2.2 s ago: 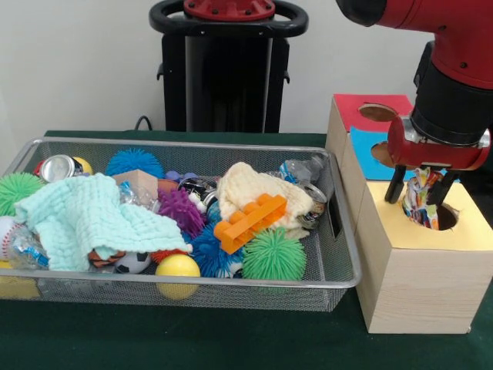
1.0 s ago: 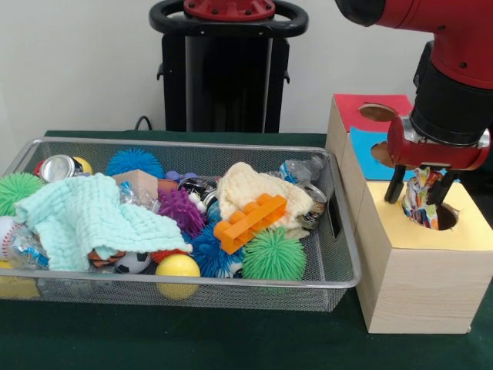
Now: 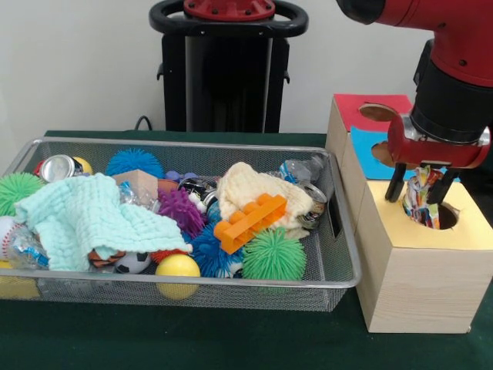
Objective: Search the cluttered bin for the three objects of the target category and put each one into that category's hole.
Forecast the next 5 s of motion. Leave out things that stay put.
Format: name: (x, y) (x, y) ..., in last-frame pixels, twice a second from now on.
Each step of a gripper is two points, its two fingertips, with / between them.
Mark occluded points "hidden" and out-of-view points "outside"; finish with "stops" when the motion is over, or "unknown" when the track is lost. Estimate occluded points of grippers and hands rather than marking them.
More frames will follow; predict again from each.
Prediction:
gripper: (423, 201)/(392, 199) (423, 201)/(392, 199) (424, 201)/(393, 199) (431, 196)/(400, 195) (453, 172)/(427, 171) (440, 155)/(440, 155) (435, 156)/(435, 156) (449, 158)/(418, 157) (448, 158)/(417, 157) (446, 162)/(415, 160) (440, 172)/(410, 170)

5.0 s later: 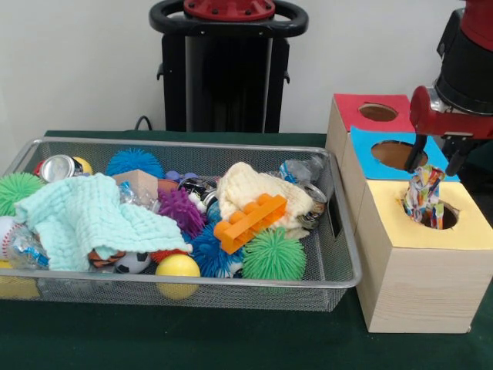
multicolored patterned cloth: (424, 197) (423, 198) (425, 202) (426, 203) (428, 205) (428, 206) (429, 207) (429, 208) (428, 210) hidden hidden
gripper: (439, 172)/(410, 171) (435, 187)/(405, 186) (422, 187)/(422, 187) (422, 189)/(422, 189) (425, 194)/(425, 194) (425, 195)/(425, 195) (426, 198)/(426, 198) (427, 200)/(427, 200) (425, 251)/(425, 251) (417, 263)/(417, 263) (417, 262)/(417, 262)

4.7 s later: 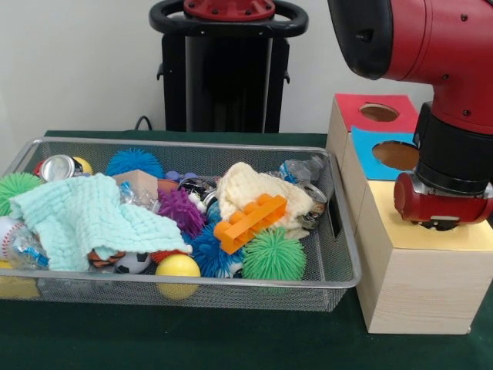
multicolored patterned cloth: hidden hidden hidden hidden (421, 227) (424, 224) (425, 222) (426, 222) stops
gripper: (417, 262)/(417, 262) (417, 262)/(417, 262) (420, 260)/(403, 260) (421, 260)/(404, 260) (421, 254)/(403, 254) (432, 224)/(407, 223) (436, 219)/(409, 219) (436, 221)/(410, 220) (426, 224)/(417, 224) (434, 230)/(408, 229) (434, 229)/(407, 228)

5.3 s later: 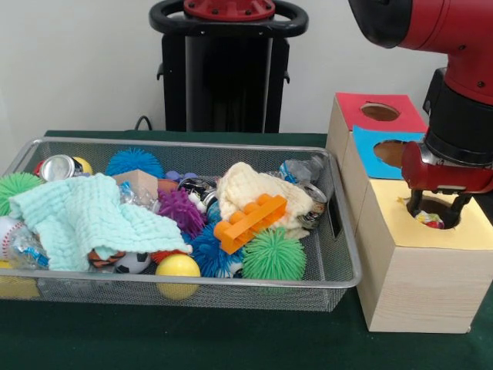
gripper: (434, 229)/(407, 228) (434, 229)/(407, 228) (418, 225)/(418, 225) (418, 225)/(418, 225) (420, 221)/(420, 221) (431, 206)/(431, 206) (441, 196)/(441, 196) (437, 192)/(437, 192) (435, 190)/(435, 190) (421, 186)/(421, 186) (418, 183)/(418, 183)

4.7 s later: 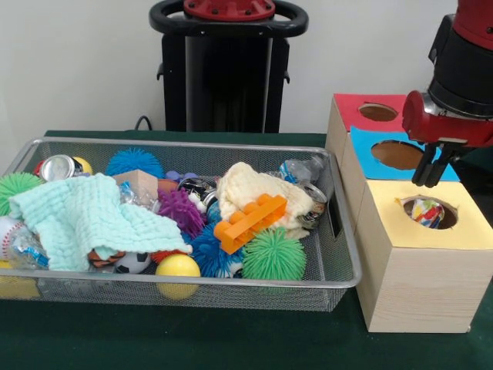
multicolored patterned cloth: (427, 214) (427, 214) (427, 213) (428, 214) (432, 220) (434, 221) (431, 225) (428, 229) hidden (432, 224) (430, 218)
gripper: (418, 183)/(418, 183) (414, 182)/(414, 182) (412, 183)/(412, 183) (414, 197)/(414, 197) (429, 211)/(429, 211) (424, 217)/(424, 217) (408, 223)/(408, 223) (400, 233)/(400, 233) (402, 234)/(402, 234) (409, 226)/(409, 226) (417, 209)/(417, 209)

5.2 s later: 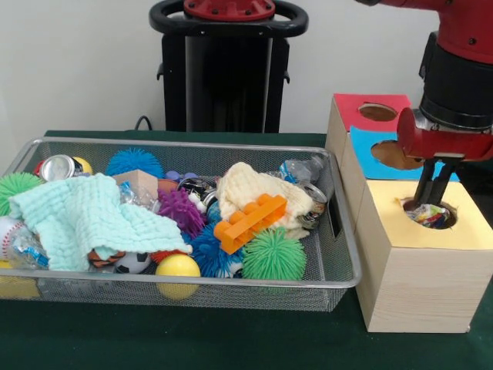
multicolored patterned cloth: (428, 217) (422, 212) (421, 210) (423, 213) (422, 212) (417, 208) (416, 207) hidden (412, 209) (411, 210) hidden
gripper: (421, 202)/(421, 202) (416, 199)/(416, 199) (401, 191)/(401, 191) (399, 194)/(399, 194) (425, 225)/(425, 225) (429, 229)/(429, 229) (410, 228)/(410, 228) (411, 227)/(411, 227) (412, 225)/(412, 225) (411, 223)/(411, 223) (408, 221)/(408, 221)

